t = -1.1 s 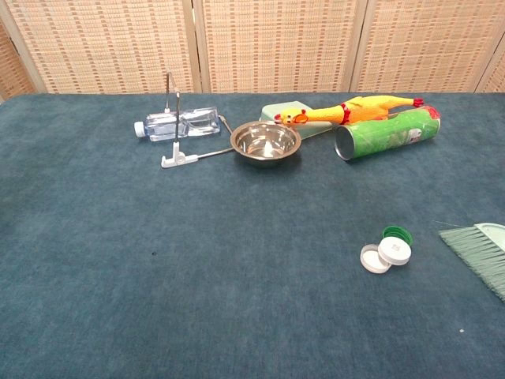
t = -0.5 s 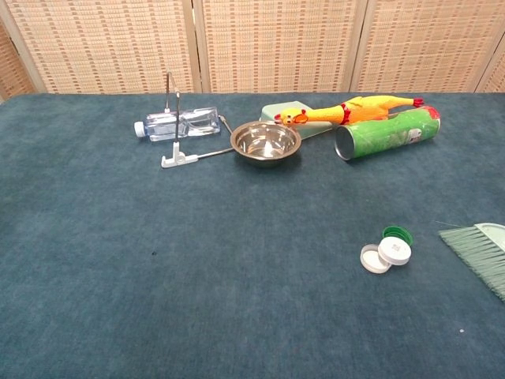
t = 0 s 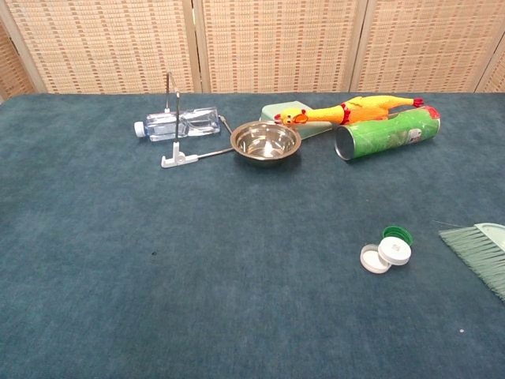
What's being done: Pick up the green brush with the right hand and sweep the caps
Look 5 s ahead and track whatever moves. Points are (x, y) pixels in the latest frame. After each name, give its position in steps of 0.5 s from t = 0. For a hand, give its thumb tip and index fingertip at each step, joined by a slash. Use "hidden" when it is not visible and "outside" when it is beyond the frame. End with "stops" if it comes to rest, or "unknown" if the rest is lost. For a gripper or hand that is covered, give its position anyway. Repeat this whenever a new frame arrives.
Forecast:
green hand brush: (499, 253) (499, 253) (500, 254) (499, 254) (494, 244) (468, 214) (399, 219) (373, 235) (394, 231) (423, 218) (464, 202)
white bottle cap, hollow side showing: (376, 259) (376, 259) (376, 259) (376, 259) (376, 259) (376, 259) (376, 259) hidden hidden (410, 246) (429, 231)
right robot hand: outside outside outside outside outside outside (397, 106)/(419, 136) (343, 132)/(375, 164) (361, 136)/(394, 168) (391, 126)/(423, 158) (429, 111)/(462, 143)

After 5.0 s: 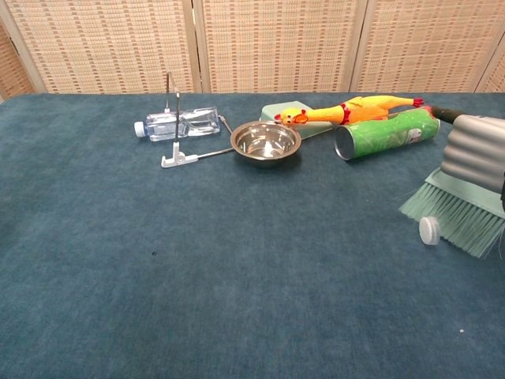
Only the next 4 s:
green hand brush: (464, 202) (501, 180) (476, 160) (420, 179) (415, 198) (457, 192) (491, 189) (463, 205) (450, 258)
white bottle cap, hollow side showing: (429, 231) (409, 234) (409, 234) (409, 234) hidden hidden hidden hidden hidden
right robot hand: (429, 111)/(462, 143) (496, 92)/(503, 136) (490, 55)/(503, 92) (393, 78)/(428, 113) (373, 109)/(410, 143) (422, 106)/(455, 140) (486, 97)/(502, 132) (494, 105)/(491, 142) (481, 170)/(484, 197)

